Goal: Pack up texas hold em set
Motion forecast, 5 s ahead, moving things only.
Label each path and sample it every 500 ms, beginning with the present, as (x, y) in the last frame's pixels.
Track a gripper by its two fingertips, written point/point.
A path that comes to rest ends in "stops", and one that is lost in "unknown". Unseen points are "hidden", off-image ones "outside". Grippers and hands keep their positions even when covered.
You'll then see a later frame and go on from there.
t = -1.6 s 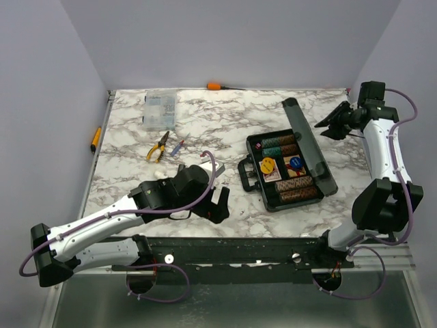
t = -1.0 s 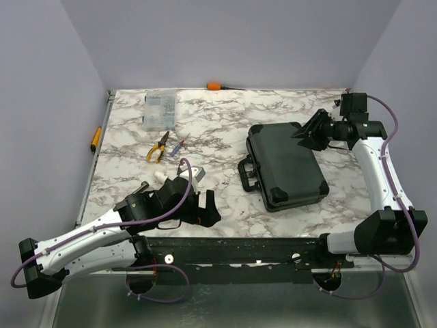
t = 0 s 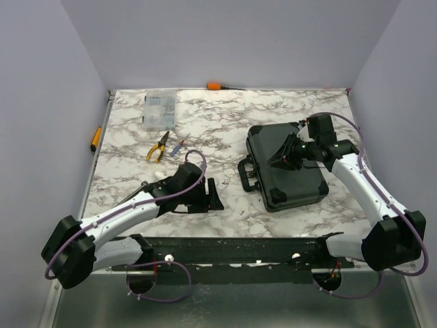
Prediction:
robot's left gripper: (209, 210)/(223, 208) (223, 198)/(229, 196) (230, 183)/(232, 182) (235, 179)/(236, 179) (239, 176)/(239, 176) (240, 175)/(240, 175) (245, 173)/(245, 173) (251, 172)/(251, 172) (255, 170)/(255, 170) (259, 173)/(259, 173) (256, 168)/(256, 168)

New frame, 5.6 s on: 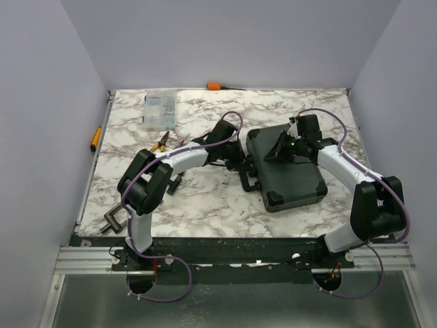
robot's left gripper: (252, 169)/(252, 169) (253, 169)/(253, 169) (250, 167)/(250, 167) (249, 174)/(249, 174) (249, 175)/(249, 175) (250, 175)/(250, 175) (252, 173)/(252, 173) (252, 174)/(252, 174) (249, 178)/(250, 178) (245, 159)/(249, 159) (217, 151)/(228, 151)
robot's right gripper: (265, 161)/(266, 161) (265, 161)/(265, 161) (265, 161)/(265, 161) (265, 161)/(265, 161) (265, 161)/(265, 161) (265, 161)/(265, 161) (264, 161)/(265, 161) (264, 161)/(265, 161) (265, 159)/(265, 159) (273, 159)/(273, 159) (274, 134)/(277, 135)

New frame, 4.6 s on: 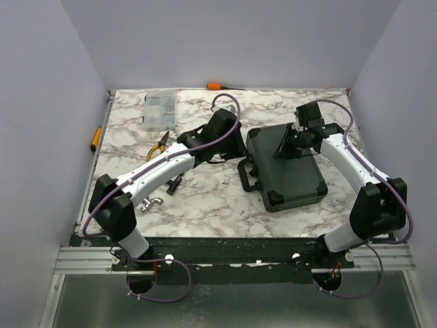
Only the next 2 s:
robot's left gripper: (243, 154)/(247, 153) (212, 152)/(223, 151) (176, 163)/(198, 166) (139, 176)/(163, 176) (133, 180)/(159, 178)
robot's right gripper: (273, 156)/(274, 156) (274, 131)/(278, 133) (271, 124)/(288, 129) (287, 132)/(305, 133) (295, 138)/(314, 141)

